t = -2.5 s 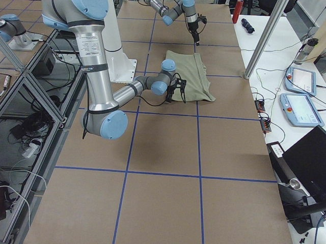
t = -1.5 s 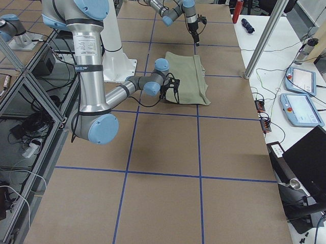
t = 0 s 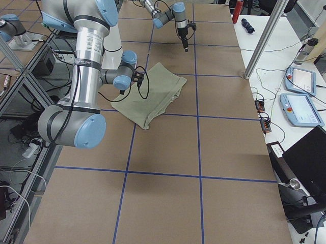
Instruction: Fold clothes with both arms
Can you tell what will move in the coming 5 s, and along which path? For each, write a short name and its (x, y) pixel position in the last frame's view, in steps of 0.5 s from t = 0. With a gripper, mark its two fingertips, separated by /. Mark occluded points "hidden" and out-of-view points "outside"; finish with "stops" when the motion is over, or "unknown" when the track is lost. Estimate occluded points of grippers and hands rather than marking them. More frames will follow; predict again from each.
olive green shirt: (150, 95) (150, 95) (150, 95) (150, 95) (154, 93) (164, 88) (173, 83) (180, 80) (184, 79) (186, 78) (187, 78)
robot's left gripper: (185, 48)/(187, 52) (161, 57)/(164, 61) (152, 63)/(154, 67) (153, 65)/(156, 70) (155, 68)/(155, 69) (170, 63)/(170, 63) (187, 62)/(187, 62) (203, 61)/(203, 61) (213, 62)/(213, 63) (215, 59)/(217, 62) (208, 51)/(210, 55)
robot's right gripper: (124, 86)/(121, 94) (150, 78)/(146, 89) (157, 76)/(152, 87) (157, 77)/(153, 89) (157, 78)/(153, 89) (158, 78)/(153, 90) (160, 79)/(155, 90) (161, 79)/(156, 91) (163, 80)/(158, 91) (167, 79)/(162, 90) (169, 79)/(167, 89)

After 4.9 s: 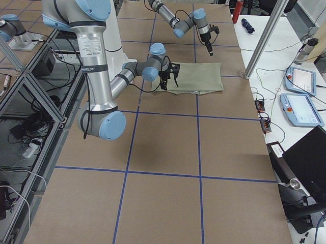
robot's left gripper: (209, 52)/(211, 56) (202, 43)/(203, 47) (200, 41)/(201, 46) stops
robot's right gripper: (169, 79)/(166, 90) (169, 77)/(169, 86) (166, 82)/(166, 90) (164, 85)/(165, 93) (165, 87)/(166, 95) (166, 88)/(167, 95) (164, 87)/(166, 95) (163, 88)/(164, 95) (164, 89)/(165, 96) (165, 94)/(166, 102) (168, 94)/(169, 102)

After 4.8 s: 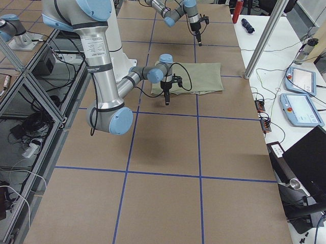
robot's right gripper: (165, 97)/(167, 105) (173, 86)/(175, 95) (182, 86)/(185, 93) (184, 89)/(187, 96) (186, 90)/(189, 97) (188, 93)/(191, 100) (190, 94)/(193, 101) (195, 87)/(198, 94) (200, 87)/(204, 94) (202, 90)/(206, 97) (206, 93)/(209, 100)

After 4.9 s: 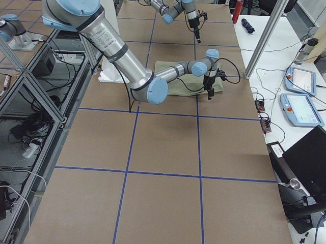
robot's left gripper: (199, 40)/(199, 43) (199, 40)/(199, 44) (199, 40)/(199, 44) (199, 39)/(200, 43) (199, 40)/(200, 43) (199, 40)/(199, 43) (185, 46)/(186, 49) (162, 57)/(165, 60) (158, 60)/(160, 65) stops
robot's right gripper: (205, 92)/(209, 100) (209, 96)/(212, 103) (211, 89)/(215, 96) (213, 88)/(218, 94) (218, 92)/(223, 99) (225, 95)/(230, 102) (209, 83)/(213, 92) (186, 79)/(187, 88) (180, 79)/(181, 88) stops

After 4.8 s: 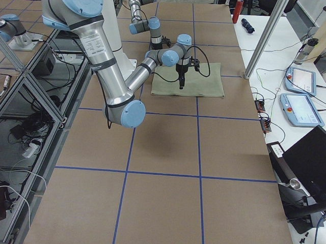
robot's right gripper: (180, 80)/(181, 89) (179, 80)/(181, 89) (179, 80)/(180, 88) (170, 74)/(169, 83) (161, 77)/(157, 86) (157, 81)/(151, 88) (158, 81)/(151, 88) (157, 83)/(151, 89) (156, 84)/(152, 88) (156, 85)/(155, 85) (156, 81)/(155, 81)

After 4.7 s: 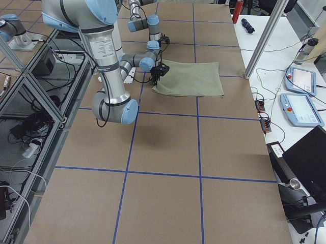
olive green shirt: (187, 78) (183, 77) (180, 76) (176, 75) (177, 75) (179, 75) (182, 75) stops
robot's left gripper: (158, 63)/(158, 64) (153, 61)/(153, 61) (145, 53)/(145, 53) (147, 52)/(147, 53) (168, 51)/(168, 51) (176, 54)/(177, 54) (183, 55)/(183, 56) (197, 48)/(201, 51) (197, 43)/(200, 48) (195, 37)/(197, 43) (194, 37)/(196, 42)
robot's right gripper: (156, 84)/(156, 84) (154, 78)/(154, 78) (143, 67)/(143, 67) (147, 67)/(147, 67) (161, 70)/(161, 70) (175, 70)/(175, 71) (190, 71)/(189, 72) (198, 75)/(193, 81) (191, 69)/(186, 77) (180, 70)/(178, 78) (186, 71)/(186, 78)

